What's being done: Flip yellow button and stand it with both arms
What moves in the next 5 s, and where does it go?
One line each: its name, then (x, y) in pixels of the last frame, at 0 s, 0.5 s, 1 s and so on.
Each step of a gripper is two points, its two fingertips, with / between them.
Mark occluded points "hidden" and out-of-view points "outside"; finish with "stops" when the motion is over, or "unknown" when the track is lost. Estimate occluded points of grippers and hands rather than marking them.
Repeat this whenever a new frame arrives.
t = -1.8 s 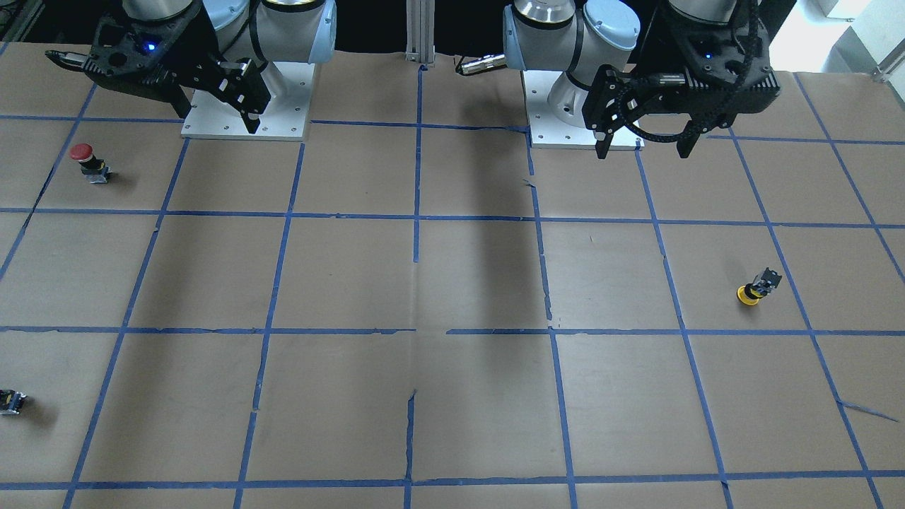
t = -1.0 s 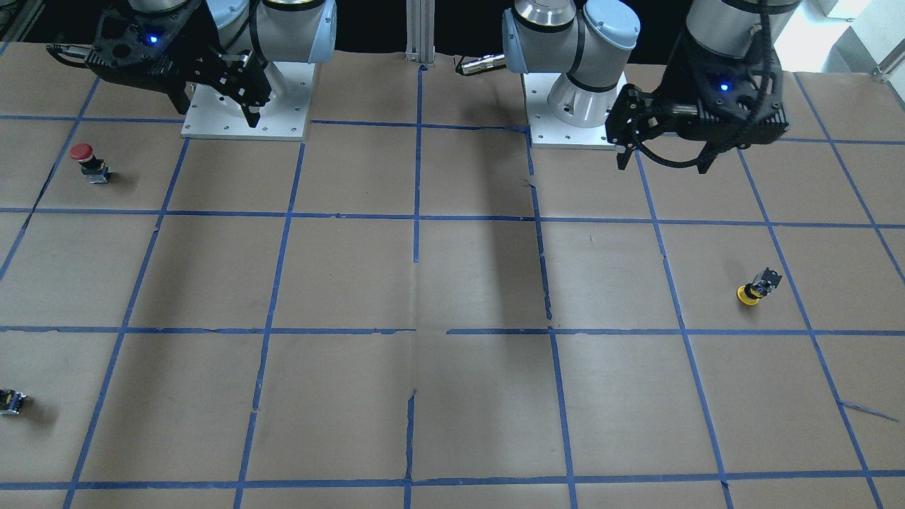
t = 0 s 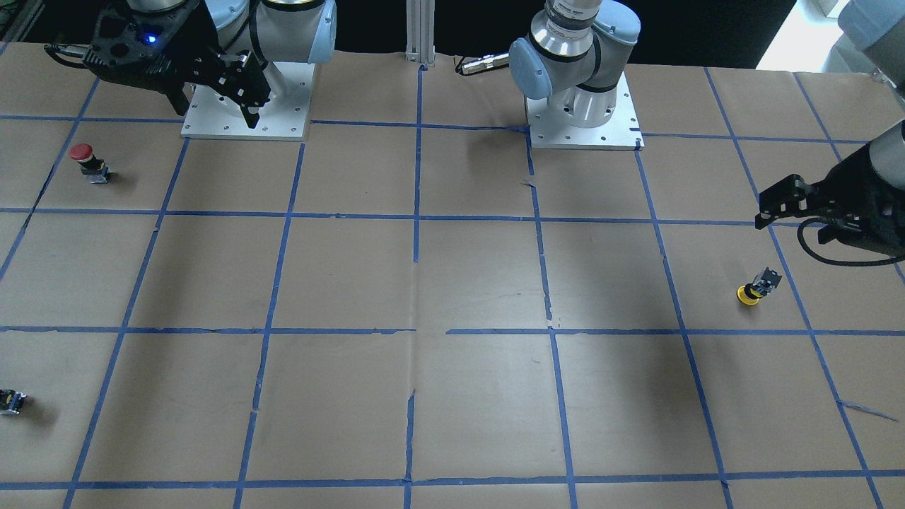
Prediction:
yellow push button: (759, 287) (759, 287) (759, 287) (759, 287) (759, 287) (759, 287) (759, 287) (759, 287) (758, 287) (761, 279) (703, 239)
robot's left gripper: (816, 238)/(758, 225) (836, 277)/(782, 254) (806, 288)/(759, 260) (794, 292)/(752, 262) (785, 293)/(749, 266) (775, 291)/(749, 271) (775, 290)/(750, 270) (776, 292)/(750, 271) (775, 283)/(758, 270) (776, 275)/(761, 263) (729, 256)/(715, 242)

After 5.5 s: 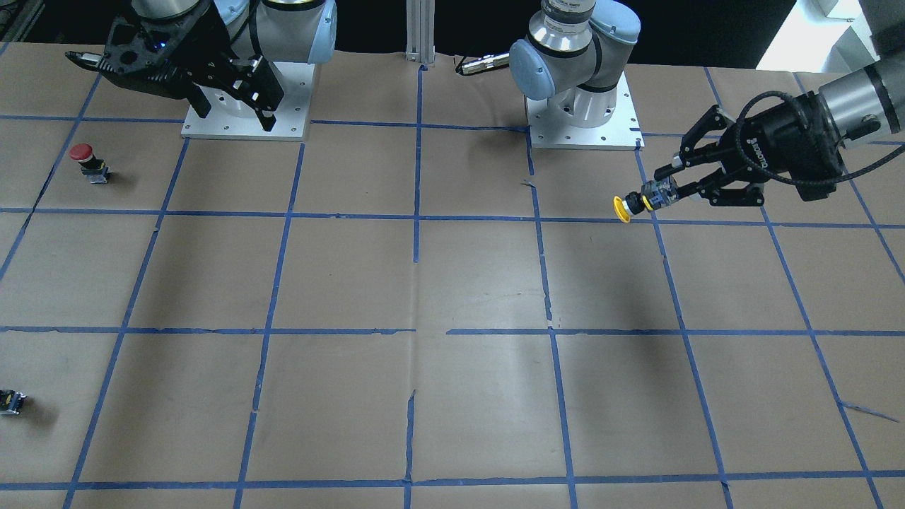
yellow push button: (646, 199) (564, 128) (481, 56) (429, 21) (414, 18) (410, 16) stops
robot's left gripper: (663, 196)/(653, 177) (566, 107)/(562, 81) (479, 37)/(477, 7) (443, 21)/outside (437, 24)/outside (433, 17)/outside stops
robot's right gripper: (267, 121)/(210, 111) (282, 130)/(259, 111) (284, 103)/(294, 74) (295, 75)/(318, 29) (349, 45)/outside (347, 28)/outside (341, 31)/outside (346, 21)/outside (354, 13)/outside (357, 19)/outside (374, 7)/outside

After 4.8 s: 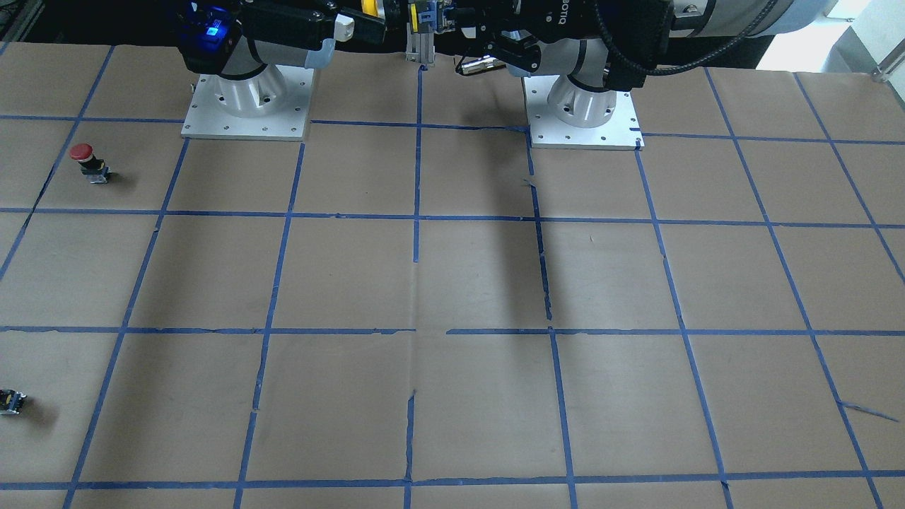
yellow push button: (406, 13) (405, 11) (405, 10) (372, 54) (332, 109) (273, 147) (201, 175) (130, 203) (80, 221) (55, 236) (49, 246)
robot's left gripper: (431, 16)/outside (430, 14)/outside (448, 36)/outside (482, 57)/outside (503, 78)/outside (520, 102)/(500, 23) (605, 165)/(553, 129) (677, 183)/(605, 173) (645, 168)/(573, 165) (642, 167)/(572, 163) (661, 177)/(588, 173)
robot's right gripper: (364, 15)/outside (374, 6)/outside (371, 8)/outside (318, 55)/(330, 32) (300, 115)/(306, 99) (262, 144)/(250, 133) (188, 175)/(166, 168) (132, 212)/(109, 209) (99, 221)/(77, 222) (74, 241)/(50, 243) (69, 246)/(46, 249)

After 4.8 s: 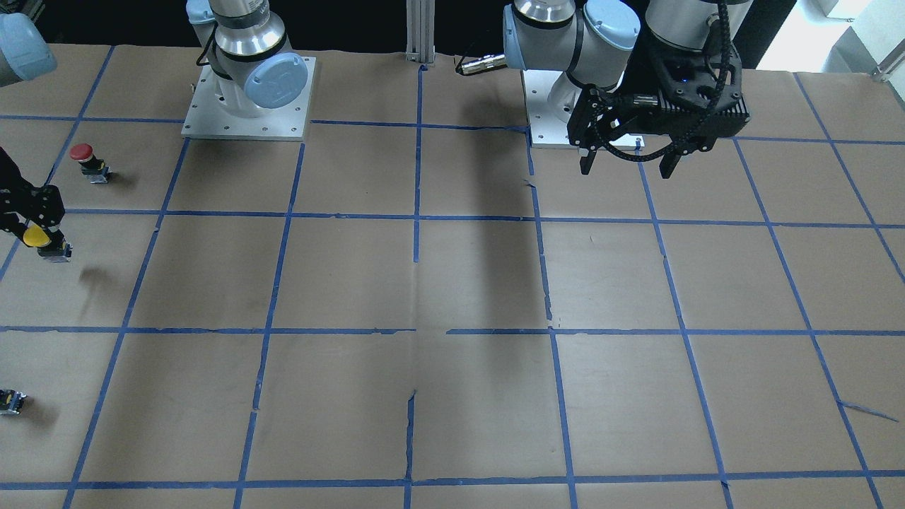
robot's right gripper: (69, 245)/(46, 248) (70, 247)/(49, 251) (78, 253)/(58, 258) (76, 255)/(55, 259) (74, 255)/(53, 259) (72, 254)/(51, 259) (75, 252)/(45, 258) (60, 245)/(16, 252) (28, 201)/outside (69, 130)/(13, 124) (102, 113)/(45, 102)

